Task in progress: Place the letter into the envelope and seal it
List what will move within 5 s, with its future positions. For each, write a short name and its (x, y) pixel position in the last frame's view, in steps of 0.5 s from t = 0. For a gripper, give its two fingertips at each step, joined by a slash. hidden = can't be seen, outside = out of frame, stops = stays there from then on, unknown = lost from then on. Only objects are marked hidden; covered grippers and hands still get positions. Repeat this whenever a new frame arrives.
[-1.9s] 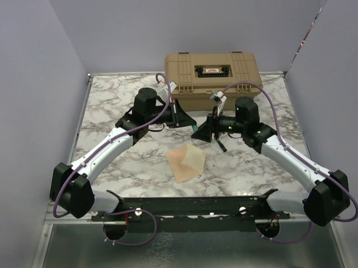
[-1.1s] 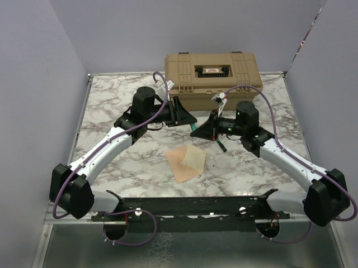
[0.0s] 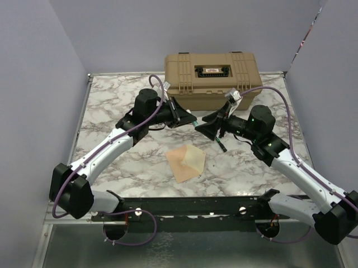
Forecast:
green and white glue stick: (193, 119) (190, 112) (189, 113) (188, 112) (188, 113) (187, 110) (187, 108) (187, 106) (187, 105) (187, 103) (184, 101)
robot's left gripper: (195, 119)/(196, 118) (192, 111)/(192, 110) (190, 113)/(191, 112) (190, 112)/(190, 111) (190, 114)/(191, 113) (190, 111)/(190, 111) (190, 107)/(190, 107) (188, 101)/(188, 101) (191, 101)/(191, 101) (191, 103)/(192, 102) (187, 99)/(187, 99)
robot's right gripper: (196, 127)/(202, 119) (197, 121)/(203, 112) (193, 120)/(197, 113) (191, 119)/(193, 116) (191, 119)/(193, 115) (190, 117)/(190, 117) (193, 114)/(193, 114) (200, 103)/(198, 105) (193, 114)/(199, 106) (194, 109)/(196, 107) (191, 106)/(191, 106)

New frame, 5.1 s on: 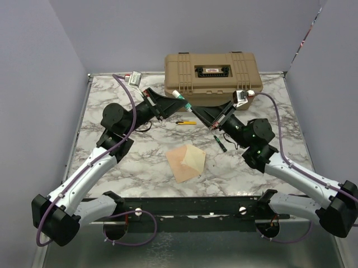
green and white glue stick: (183, 101) (183, 102) (183, 103) (183, 101) (182, 99) (184, 100) (189, 105) stops
robot's right gripper: (191, 108)/(191, 108) (193, 105)/(189, 113) (196, 105)/(204, 94) (180, 108)/(190, 92) (183, 106)/(189, 98) (189, 104)/(191, 101) (194, 111)/(196, 108) (189, 113)/(195, 105) (182, 112)/(189, 102) (185, 111)/(195, 98) (183, 110)/(192, 98)

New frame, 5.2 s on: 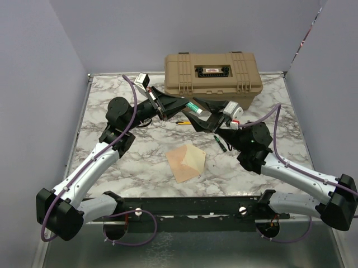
green and white glue stick: (191, 106) (192, 104) (193, 123) (194, 143) hidden hidden hidden hidden hidden hidden hidden
robot's left gripper: (188, 100)/(188, 100) (188, 99)/(188, 99) (187, 108)/(187, 98) (177, 140)/(178, 139) (175, 155)/(175, 155) (174, 159)/(174, 159) stops
robot's right gripper: (184, 109)/(192, 97) (184, 102)/(187, 98) (193, 102)/(196, 99) (195, 134)/(198, 133) (185, 160)/(187, 160) (180, 160)/(183, 159) stops

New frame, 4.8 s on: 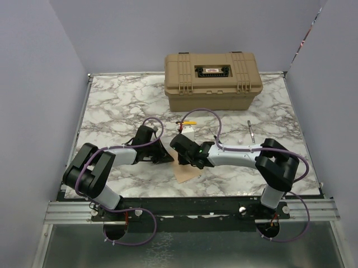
green and white glue stick: hidden hidden hidden hidden hidden hidden (206, 150) hidden hidden (232, 148) (234, 149)
robot's left gripper: (172, 159)/(172, 159) (172, 159)/(172, 159) (172, 159)/(172, 159) (172, 160)/(172, 160) (172, 160)/(172, 160) (173, 159)/(173, 159) (168, 159)/(176, 155) (163, 158)/(177, 152) stops
robot's right gripper: (181, 158)/(184, 158) (184, 165)/(187, 164) (181, 162)/(184, 161) (184, 163)/(187, 163) (182, 161)/(185, 160) (190, 160)/(193, 160) (209, 146)/(211, 147) (222, 133)/(223, 135) (227, 140)/(228, 142) (228, 143)/(231, 148) (237, 146)/(244, 156)

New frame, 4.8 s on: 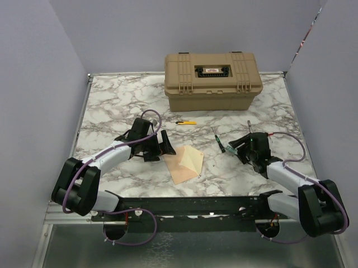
tan paper envelope: (184, 164) (184, 164) (184, 164) (184, 164) (183, 164) (182, 164) (181, 165) (178, 165) (174, 165) stops
robot's left gripper: (161, 158)/(176, 153) (162, 157)/(175, 152) (170, 155)/(172, 155) (171, 162)/(171, 162) (171, 163)/(171, 163) (172, 160)/(172, 160) (179, 152)/(179, 152) (182, 154)/(182, 154) (179, 157)/(179, 157) stops
robot's right gripper: (231, 143)/(236, 152) (242, 145)/(250, 154) (223, 147)/(224, 148) (207, 162)/(207, 163) (190, 160)/(190, 160) (183, 162)/(183, 162) (181, 163)/(183, 162) (182, 163)/(183, 162) (176, 162)/(176, 162) (174, 162)/(178, 160) (172, 163)/(177, 160)

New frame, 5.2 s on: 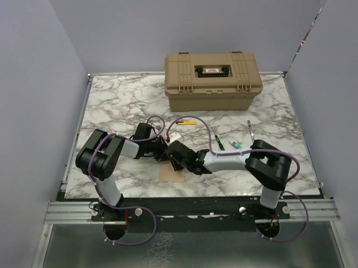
robot's left gripper: (177, 157)/(177, 157) (176, 157)/(176, 157) (176, 157)/(176, 157) (176, 158)/(176, 158) (176, 158)/(176, 158) (176, 157)/(176, 157) (176, 157)/(176, 157) (176, 157)/(176, 157) (176, 157)/(176, 157) (167, 142)/(176, 137) (144, 131)/(161, 127)
robot's right gripper: (173, 163)/(177, 161) (176, 173)/(178, 171) (184, 175)/(184, 175) (176, 163)/(176, 163) (173, 161)/(173, 161) (171, 162)/(172, 162) (171, 164)/(172, 163) (172, 167)/(173, 166) (191, 177)/(193, 176) (208, 150)/(220, 152) (233, 144)/(246, 146)

